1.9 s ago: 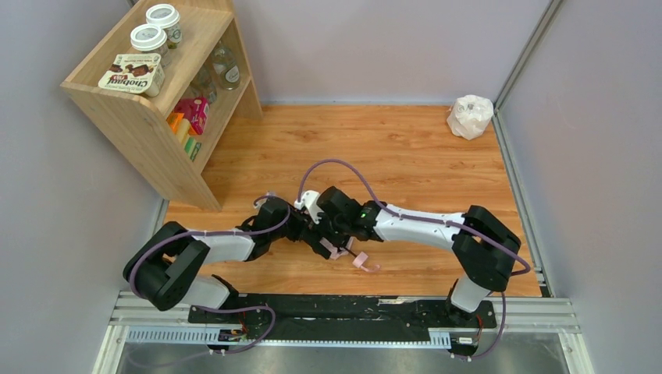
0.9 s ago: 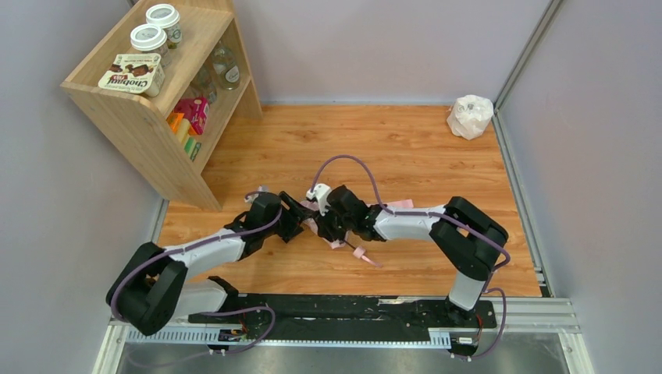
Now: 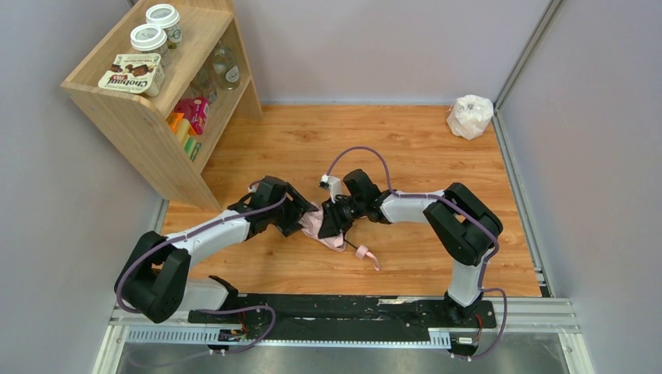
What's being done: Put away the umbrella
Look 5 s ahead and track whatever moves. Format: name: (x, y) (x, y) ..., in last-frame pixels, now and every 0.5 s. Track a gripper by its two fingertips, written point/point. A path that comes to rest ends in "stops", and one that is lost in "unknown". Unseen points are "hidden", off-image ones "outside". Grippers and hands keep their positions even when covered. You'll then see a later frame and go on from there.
robot's left gripper: (303, 224)/(316, 208) (308, 232)/(321, 215) (318, 218)/(318, 217) (318, 219)/(319, 217) (316, 221)/(318, 218) (317, 222)/(319, 219) (306, 226)/(317, 212) (302, 223)/(313, 208) (306, 226)/(317, 209) (318, 216)/(320, 211) (320, 212)/(320, 212)
robot's right gripper: (319, 236)/(323, 233) (320, 237)/(323, 234) (323, 233)/(328, 228) (311, 234)/(327, 212) (312, 225)/(324, 211) (321, 239)/(335, 221) (323, 232)/(326, 228) (321, 233)/(324, 230) (320, 234)/(324, 231) (323, 230)/(327, 227) (320, 234)/(336, 220)

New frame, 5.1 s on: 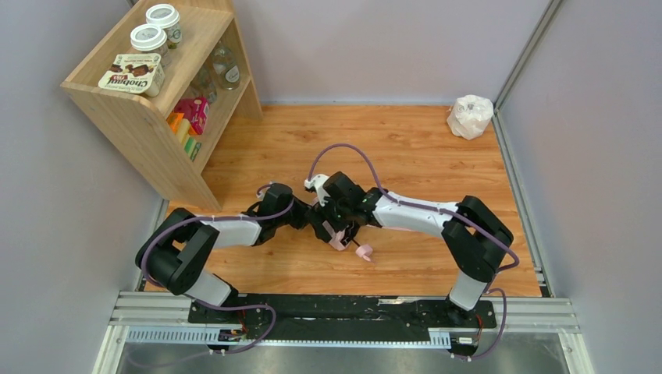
robot's left gripper: (320, 212)/(320, 212) (316, 214)/(316, 214) (296, 224)/(306, 210) (303, 222)/(313, 206) (308, 226)/(319, 208) (320, 225)/(324, 218) (326, 221)/(330, 213) (326, 225)/(330, 217) (311, 228)/(322, 211) (294, 225)/(305, 210) (303, 231)/(315, 214)
robot's right gripper: (317, 237)/(334, 219) (329, 226)/(333, 222) (323, 225)/(327, 222) (322, 231)/(325, 230) (322, 232)/(325, 230) (324, 232)/(327, 230) (323, 234)/(338, 224) (329, 241)/(342, 223) (332, 225)/(334, 223) (319, 228)/(321, 227) (319, 231)/(321, 230)

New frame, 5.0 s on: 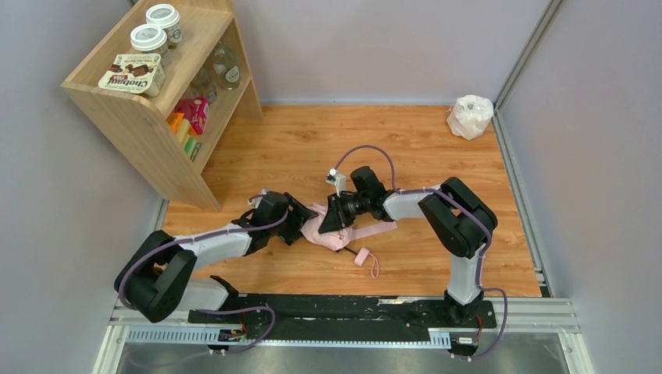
robot's left gripper: (304, 231)/(316, 214) (317, 219)/(318, 216) (319, 221)/(321, 217) (308, 228)/(317, 212) (298, 229)/(308, 213) (308, 231)/(319, 214) (323, 223)/(325, 218) (324, 229)/(327, 223) (317, 230)/(321, 224) (305, 233)/(317, 217) (316, 232)/(327, 216)
robot's right gripper: (319, 231)/(321, 230) (325, 226)/(328, 225) (320, 242)/(335, 226) (327, 233)/(331, 228) (321, 233)/(325, 229) (319, 237)/(323, 234) (324, 232)/(329, 229) (323, 251)/(336, 234) (327, 240)/(332, 234) (323, 238)/(326, 235) (323, 237)/(326, 236)

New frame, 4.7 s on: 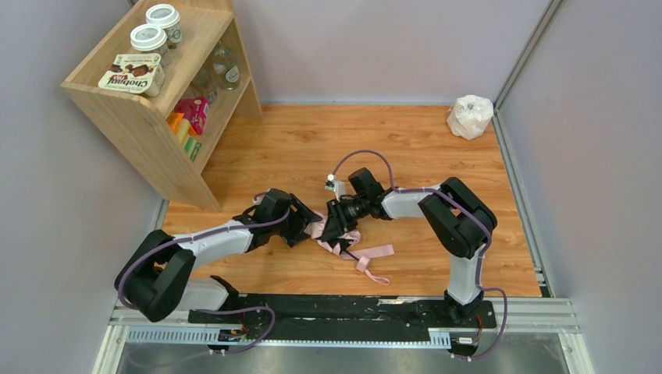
pink folding umbrella: (337, 236) (338, 235) (339, 235) (339, 237) (336, 237) (330, 232) (324, 227) (320, 219) (317, 211) (313, 203) (313, 211)
robot's left gripper: (308, 235)/(320, 218) (320, 228)/(325, 220) (322, 227)/(327, 219) (321, 229)/(326, 221) (314, 239)/(325, 221) (319, 233)/(324, 224) (310, 213)/(314, 205) (301, 193)/(304, 186) (298, 189)/(300, 182) (297, 183)/(298, 176) (297, 191)/(299, 184)
robot's right gripper: (321, 239)/(325, 238) (323, 236)/(326, 235) (321, 240)/(332, 235) (329, 241)/(333, 237) (321, 243)/(326, 239) (318, 247)/(323, 244) (316, 228)/(332, 216) (330, 235)/(337, 227) (322, 232)/(333, 218) (315, 233)/(334, 212) (318, 227)/(340, 201)

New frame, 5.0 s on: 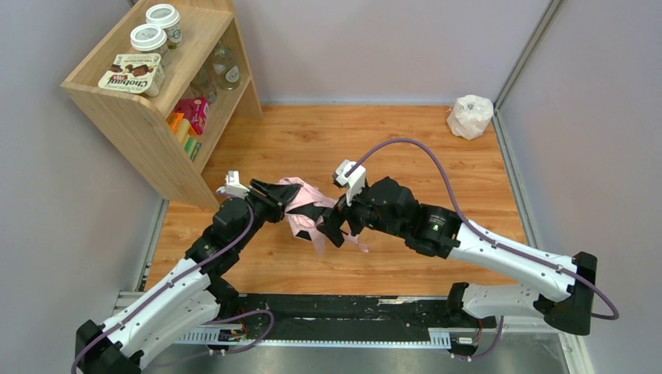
pink folding umbrella: (312, 211) (314, 217) (315, 223) (317, 227) (320, 227) (319, 229) (318, 232) (319, 222) (322, 203) (323, 192) (326, 192)
robot's left gripper: (297, 191)/(299, 184) (302, 202)/(305, 194) (303, 205)/(307, 197) (304, 209)/(308, 202) (307, 206)/(310, 199) (305, 209)/(308, 202) (304, 214)/(306, 206) (305, 206)/(306, 198) (306, 184)/(305, 176) (309, 172)/(307, 166) (314, 173)/(312, 166)
robot's right gripper: (318, 227)/(340, 200) (322, 225)/(338, 203) (307, 228)/(318, 216) (313, 215)/(313, 215) (318, 204)/(318, 204) (335, 207)/(353, 196) (317, 239)/(333, 211) (328, 240)/(348, 218) (397, 197)/(417, 211) (358, 208)/(364, 233) (334, 219)/(337, 241)

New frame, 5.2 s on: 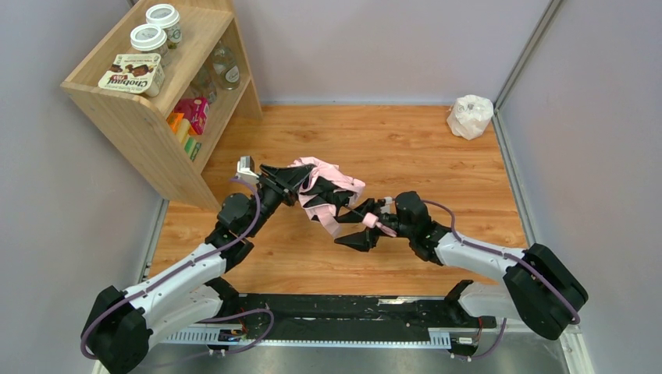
pink folding umbrella: (328, 191) (332, 195) (332, 210) (325, 238) (324, 247) (322, 245) (320, 242) (319, 241) (317, 242) (314, 240) (311, 239)
robot's left gripper: (315, 171)/(313, 164) (315, 170)/(313, 163) (325, 184)/(325, 176) (312, 228)/(319, 219) (310, 238)/(317, 230) (310, 242)/(316, 233) (306, 229)/(314, 222) (304, 229)/(312, 222) stops
robot's right gripper: (332, 220)/(334, 238) (331, 227)/(331, 233) (320, 203)/(320, 203) (326, 197)/(326, 197) (336, 216)/(336, 216) (330, 231)/(330, 231) (320, 221)/(320, 221) (308, 228)/(308, 228) (307, 239)/(307, 239) (307, 240)/(307, 240) (312, 230)/(312, 230)

